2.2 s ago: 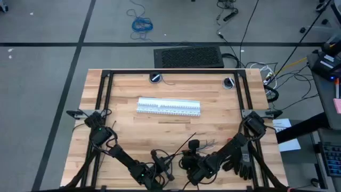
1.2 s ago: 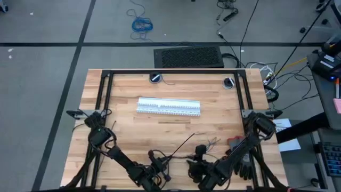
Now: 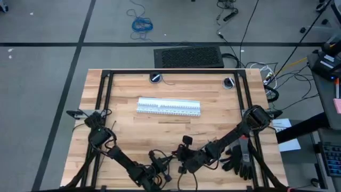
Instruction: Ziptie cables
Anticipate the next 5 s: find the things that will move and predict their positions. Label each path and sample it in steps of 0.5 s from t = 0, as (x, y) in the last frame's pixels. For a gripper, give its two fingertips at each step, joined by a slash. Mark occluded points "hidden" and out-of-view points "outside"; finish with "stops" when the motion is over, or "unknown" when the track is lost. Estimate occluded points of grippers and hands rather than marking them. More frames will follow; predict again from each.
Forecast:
multicolored wire bundle: (185, 157) (185, 159) (185, 160) (185, 160) (184, 159) (184, 158) (184, 158) (183, 157) (180, 154) stops
black zip tie: (182, 146) (180, 143) (182, 141) (181, 140) (177, 138) (180, 138) (181, 137) (178, 136) (174, 133) (173, 133) (170, 133)
left gripper: (172, 156)/(173, 157) (172, 157)/(173, 158) (173, 158)/(174, 159) (172, 157)/(173, 159) (171, 155)/(172, 156) (173, 150)/(174, 152) (174, 150)/(175, 152) (168, 148)/(169, 150) (159, 142)/(163, 147) (158, 143)/(164, 149) (155, 142)/(162, 147)
right gripper: (172, 152)/(173, 154) (175, 145)/(176, 146) (179, 137)/(180, 139) (186, 136)/(186, 139) (198, 148)/(197, 153) (194, 160)/(193, 163) (194, 157)/(193, 160) (194, 156)/(194, 158) (195, 155)/(195, 157) (196, 153)/(196, 155) (194, 152)/(194, 154)

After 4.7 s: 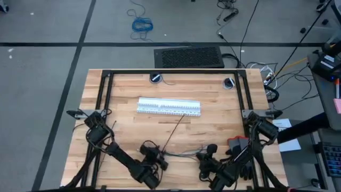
black zip tie: (107, 146) (107, 146) (107, 146) (107, 146) (107, 146) (107, 146) (107, 146) (106, 145) (104, 145) (111, 146) (130, 149)
left gripper: (159, 146)/(165, 151) (153, 140)/(160, 145) (145, 134)/(153, 139) (120, 125)/(128, 127) (112, 121)/(117, 123) (108, 124)/(114, 125) (108, 129)/(114, 130) (108, 130)/(112, 131) (107, 130)/(110, 131) (113, 129)/(115, 130) (130, 128)/(132, 129)
right gripper: (197, 153)/(196, 155) (192, 151)/(192, 154) (190, 147)/(188, 151) (184, 138)/(184, 144) (174, 134)/(174, 138) (169, 132)/(170, 134) (170, 131)/(171, 133) (170, 130)/(171, 133) (170, 130)/(171, 132) (171, 131)/(171, 133) (171, 133)/(172, 136)

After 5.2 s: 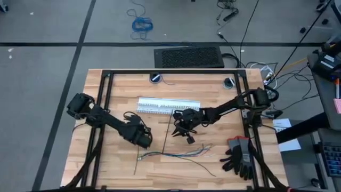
black zip tie: (138, 150) (138, 150) (138, 150) (138, 150) (144, 136) (152, 140) (153, 139) (153, 138) (156, 140) stops
left gripper: (136, 128)/(139, 129) (139, 128)/(141, 129) (141, 127)/(143, 127) (141, 127)/(143, 127) (145, 123)/(147, 124) (153, 124)/(154, 124) (160, 126)/(161, 127) (165, 131)/(166, 132) (169, 134)/(170, 135) stops
right gripper: (172, 134)/(173, 137) (173, 136)/(174, 138) (173, 136)/(174, 138) (173, 136)/(174, 138) (170, 131)/(172, 133) (183, 155)/(185, 157) (187, 150)/(188, 152) (184, 136)/(182, 139) (179, 138)/(177, 142) (177, 134)/(175, 139) (175, 134)/(173, 138)

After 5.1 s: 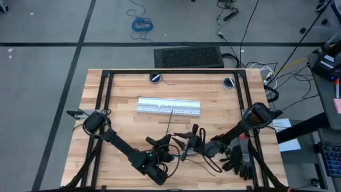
black zip tie: (157, 140) (157, 140) (157, 140) (157, 140) (157, 140) (160, 138) (166, 141) (173, 166) (178, 173) stops
left gripper: (170, 134)/(171, 135) (170, 134)/(171, 135) (170, 134)/(171, 135) (170, 134)/(171, 135) (170, 134)/(171, 135) (169, 135)/(172, 138) (169, 141)/(171, 145) (172, 158)/(171, 166) (182, 170)/(181, 177) (185, 166)/(184, 173) (185, 161)/(184, 166)
right gripper: (174, 133)/(172, 138) (173, 135)/(173, 136) (173, 135)/(172, 136) (174, 134)/(172, 136) (173, 134)/(172, 136) (175, 136)/(174, 138) (179, 143)/(178, 145) (188, 165)/(189, 166) (194, 169)/(195, 170) (193, 168)/(194, 170) (195, 159)/(195, 162)

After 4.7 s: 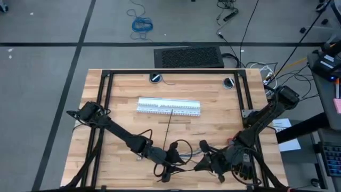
black zip tie: (177, 172) (177, 169) (176, 166) (177, 162) (178, 160) (177, 161) (177, 161) (177, 161) (176, 162) (177, 156) (179, 147)
left gripper: (186, 164)/(185, 170) (185, 159)/(184, 163) (184, 155)/(183, 157) (185, 152)/(184, 153) (185, 152)/(185, 153) (184, 153)/(184, 154) (184, 152)/(184, 153) (184, 153)/(184, 154) (184, 153)/(183, 154) (178, 149)/(178, 151) (169, 144)/(170, 147)
right gripper: (193, 168)/(194, 170) (196, 154)/(196, 156) (199, 140)/(198, 143) (197, 141)/(195, 145) (192, 148)/(191, 151) (187, 150)/(188, 155) (186, 153)/(186, 157) (187, 152)/(187, 156) (185, 152)/(186, 154) (186, 145)/(186, 147) (189, 135)/(189, 136)

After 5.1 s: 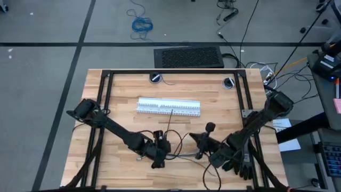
black zip tie: (167, 132) (167, 132) (167, 132) (165, 131) (163, 128) (166, 130) (168, 131) (168, 131) (168, 131) (172, 133) (173, 137)
black zip tie: (179, 146) (182, 146) (184, 147) (184, 148) (185, 151) (185, 157) (186, 161) (186, 161) (186, 162) (188, 162) (186, 169)
left gripper: (167, 143)/(168, 146) (166, 147)/(167, 152) (165, 150)/(166, 156) (166, 152)/(166, 154) (167, 149)/(168, 152) (176, 148)/(177, 154) (181, 146)/(184, 153) (185, 144)/(187, 148) (187, 144)/(187, 146) (187, 145)/(187, 146) (187, 154)/(187, 156)
right gripper: (189, 133)/(189, 134) (192, 132)/(192, 133) (194, 132)/(194, 134) (191, 134)/(191, 136) (187, 139)/(187, 141) (185, 142)/(186, 143) (184, 143)/(185, 145) (184, 145)/(185, 146) (185, 145)/(185, 147) (189, 142)/(189, 148) (200, 170)/(200, 177)

